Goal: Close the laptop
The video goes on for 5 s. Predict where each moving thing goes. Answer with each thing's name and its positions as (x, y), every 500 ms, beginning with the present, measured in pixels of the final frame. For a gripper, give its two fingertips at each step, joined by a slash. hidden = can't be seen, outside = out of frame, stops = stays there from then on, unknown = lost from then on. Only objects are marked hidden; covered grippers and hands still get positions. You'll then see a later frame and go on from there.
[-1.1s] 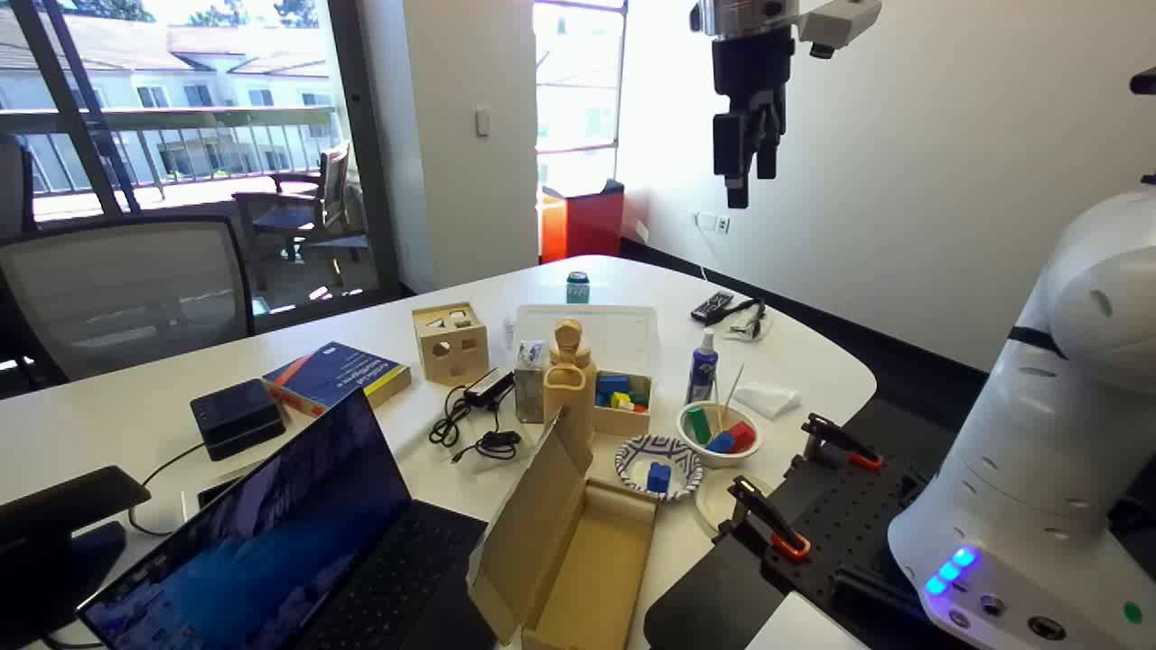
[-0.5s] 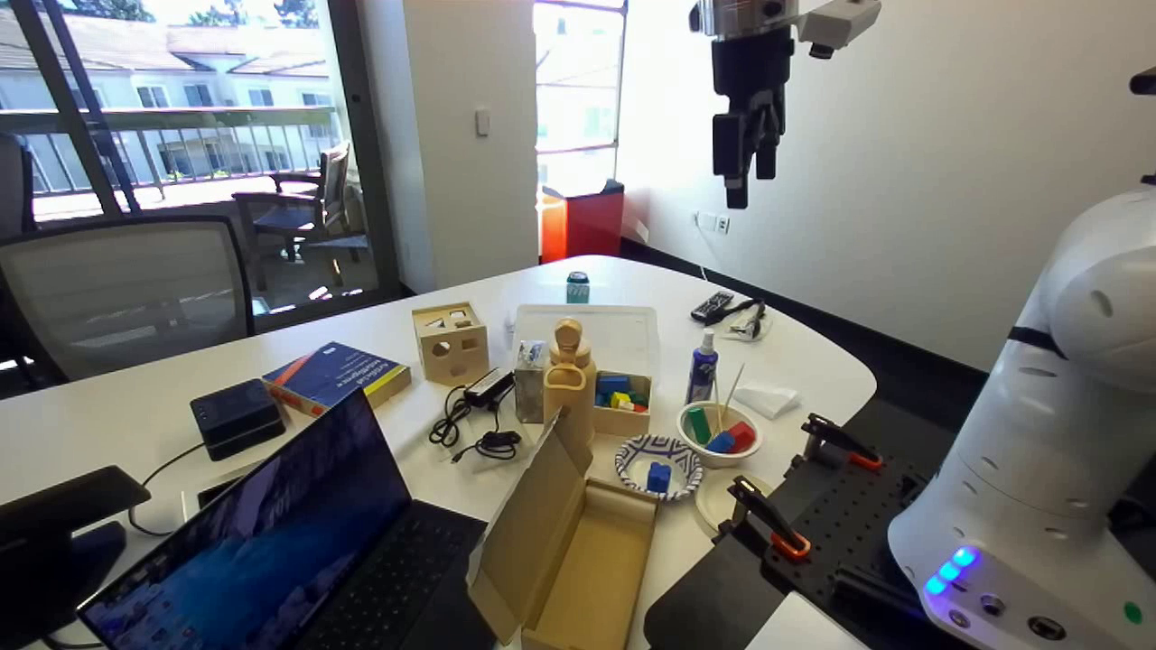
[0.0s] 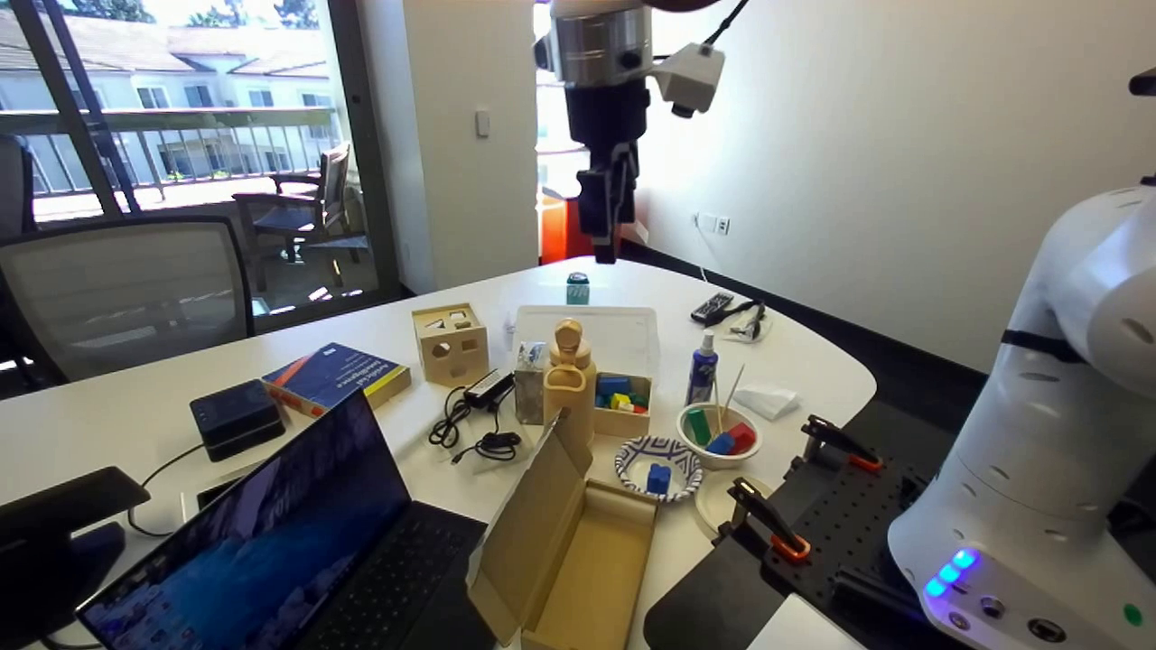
silver laptop: (314, 556) (314, 556) (314, 556) (314, 556) (314, 556) (315, 556) (321, 557) (348, 562) (374, 568) (393, 571) (402, 572)
gripper: (623, 221)/(607, 257) (458, 271)/(430, 317) (343, 338)/(298, 387) (287, 365)/(232, 416) (272, 406)/(212, 458) (277, 427)/(218, 480) (290, 446)/(231, 502) (315, 458)/(262, 515) (355, 495)/(313, 556) (381, 525)/(344, 590) (393, 536)/(359, 603)

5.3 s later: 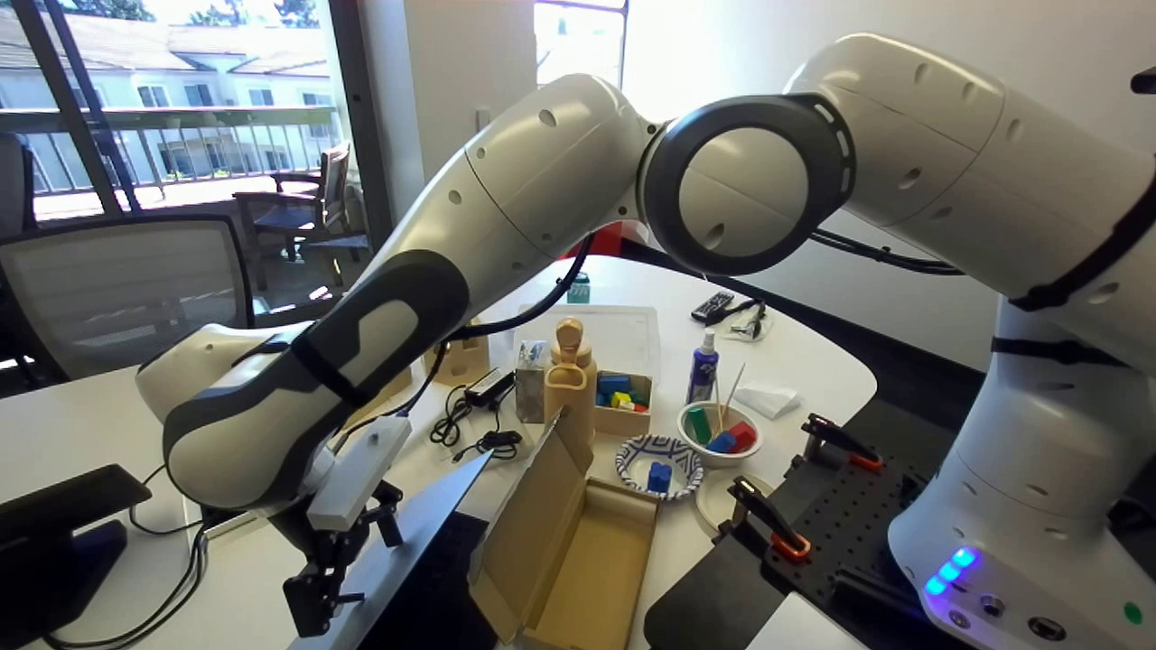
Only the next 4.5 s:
gripper: (399, 548)/(365, 617) (398, 568)/(363, 638) (412, 583)/outside (416, 582)/outside (421, 580)/(387, 648) (429, 580)/(395, 648) (420, 545)/(382, 608) (423, 478)/(378, 534) (442, 440)/(397, 495) unknown

